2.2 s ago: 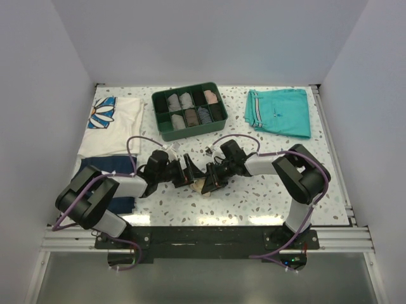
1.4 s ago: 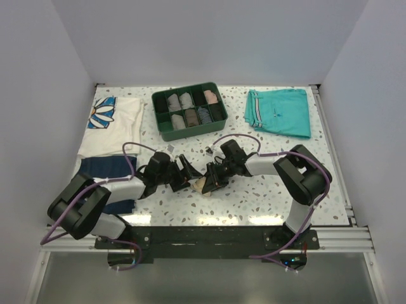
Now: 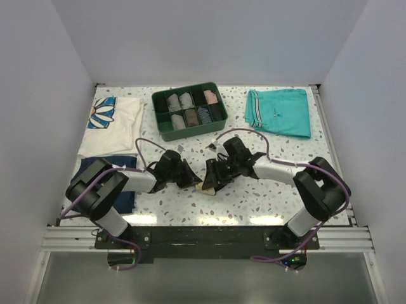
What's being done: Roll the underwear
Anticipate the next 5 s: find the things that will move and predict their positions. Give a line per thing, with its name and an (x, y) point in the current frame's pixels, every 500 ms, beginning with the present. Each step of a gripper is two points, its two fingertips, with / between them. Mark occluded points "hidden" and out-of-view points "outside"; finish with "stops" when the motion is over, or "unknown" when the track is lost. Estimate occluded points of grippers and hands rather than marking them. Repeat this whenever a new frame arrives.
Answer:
black underwear with beige waistband: (221, 176) (221, 176) (221, 176) (221, 176) (221, 176) (221, 177) (221, 177) (220, 178) (224, 181) (228, 182) (215, 184)
robot's left gripper: (201, 182)/(201, 182) (201, 182)/(201, 182) (201, 182)/(201, 182) (201, 182)/(201, 182) (202, 182)/(202, 182) (202, 182)/(202, 182) (202, 182)/(202, 182) (199, 184)/(201, 183) (189, 185)/(199, 180) (185, 181)/(196, 177) (172, 178)/(183, 173)
robot's right gripper: (203, 188)/(209, 187) (201, 194)/(212, 186) (206, 194)/(217, 182) (205, 193)/(217, 180) (198, 197)/(210, 184) (201, 195)/(207, 188) (202, 193)/(205, 190) (200, 195)/(201, 194) (207, 192)/(208, 191) (215, 190)/(216, 190) (197, 186)/(198, 186)

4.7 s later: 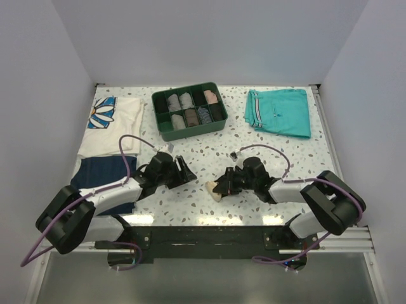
black underwear with beige waistband: (229, 182) (207, 185) (204, 189) (207, 188) (207, 187) (208, 187) (210, 186) (212, 185) stops
robot's left gripper: (185, 181)/(196, 177) (164, 174)/(175, 167) (164, 179)/(175, 173) (176, 189)/(186, 187) (179, 193)/(188, 191) (187, 191)/(189, 191) (192, 189)/(194, 189) (195, 188)/(197, 188) stops
robot's right gripper: (213, 190)/(214, 190) (186, 190)/(187, 190) (188, 204)/(189, 203) (193, 197)/(193, 197) (194, 196)/(194, 196) (194, 196)/(194, 196) (193, 194)/(203, 190) (201, 197)/(212, 186) (196, 204)/(204, 192) (199, 202)/(205, 192) (202, 197)/(204, 196)

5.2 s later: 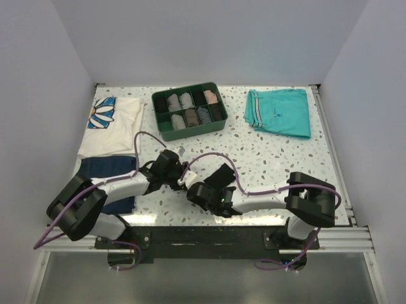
black underwear with beige waistband: (213, 184) (213, 185) (215, 186) (216, 186) (219, 186) stops
robot's left gripper: (191, 187)/(197, 185) (176, 179)/(187, 175) (180, 183)/(190, 180) (186, 187)/(197, 186) (189, 187)/(199, 186) (196, 189)/(207, 187) (204, 186)/(207, 186) (207, 185)/(207, 185) stops
robot's right gripper: (201, 199)/(202, 197) (200, 200)/(202, 198) (201, 196)/(202, 196) (203, 195)/(204, 195) (207, 195)/(207, 195) (207, 195)/(208, 196) (208, 196)/(209, 196) (209, 193)/(216, 191) (210, 199)/(222, 188) (205, 203)/(216, 190) (210, 198)/(212, 195)

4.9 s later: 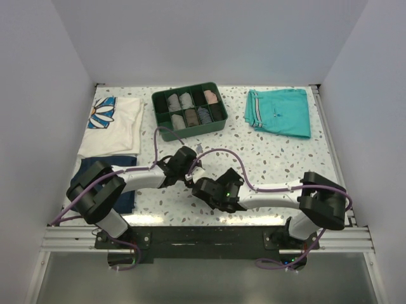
black underwear with beige waistband: (221, 186) (221, 186) (196, 184) (190, 190) (192, 186) stops
robot's left gripper: (209, 186)/(209, 186) (187, 177)/(195, 174) (160, 171)/(169, 166) (160, 174)/(168, 169) (165, 179)/(173, 175) (172, 183)/(180, 180) (166, 190)/(176, 187) (167, 190)/(176, 185) (173, 188)/(182, 184) (178, 186)/(180, 185) (179, 185)/(181, 184)
robot's right gripper: (210, 198)/(213, 195) (206, 197)/(207, 196) (182, 197)/(183, 195) (182, 203)/(183, 201) (186, 195)/(187, 194) (185, 194)/(186, 194) (185, 193)/(186, 193) (185, 193)/(186, 193) (186, 193)/(187, 193) (185, 194)/(188, 193) (189, 191)/(202, 182)

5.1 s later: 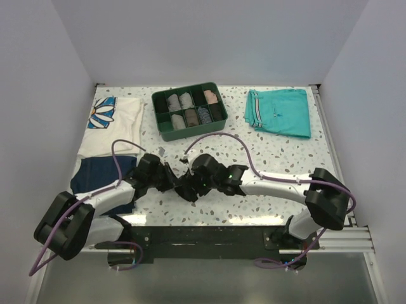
robot's left gripper: (179, 184)/(182, 184) (180, 184)/(182, 183) (180, 184)/(182, 183) (177, 184)/(183, 182) (160, 182)/(170, 176) (158, 182)/(168, 176) (165, 180)/(174, 176) (167, 183)/(176, 179) (169, 184)/(179, 179) (174, 178)/(176, 177) (175, 177)/(176, 176)
robot's right gripper: (186, 194)/(199, 183) (182, 203)/(192, 187) (185, 198)/(191, 188) (187, 195)/(189, 193) (185, 196)/(186, 194) (184, 193)/(185, 191) (183, 192)/(184, 192) (183, 190)/(184, 190) (184, 190)/(185, 190) (182, 190)/(186, 190) (185, 179)/(195, 173)

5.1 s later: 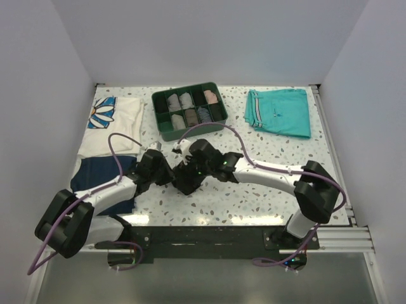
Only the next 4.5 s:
robot's left gripper: (175, 177)/(176, 176) (176, 177)/(177, 176) (177, 177)/(178, 177) (177, 178)/(179, 177) (170, 174)/(179, 170) (170, 175)/(179, 171) (174, 177)/(184, 172) (180, 177)/(188, 172) (185, 174)/(186, 174) (187, 173)/(187, 173)
robot's right gripper: (179, 187)/(190, 175) (183, 192)/(193, 178) (180, 190)/(189, 179) (183, 187)/(186, 184) (192, 182)/(195, 181) (193, 179)/(195, 180) (193, 180)/(194, 182) (193, 181)/(194, 182) (192, 182)/(194, 183) (197, 176)/(208, 173)

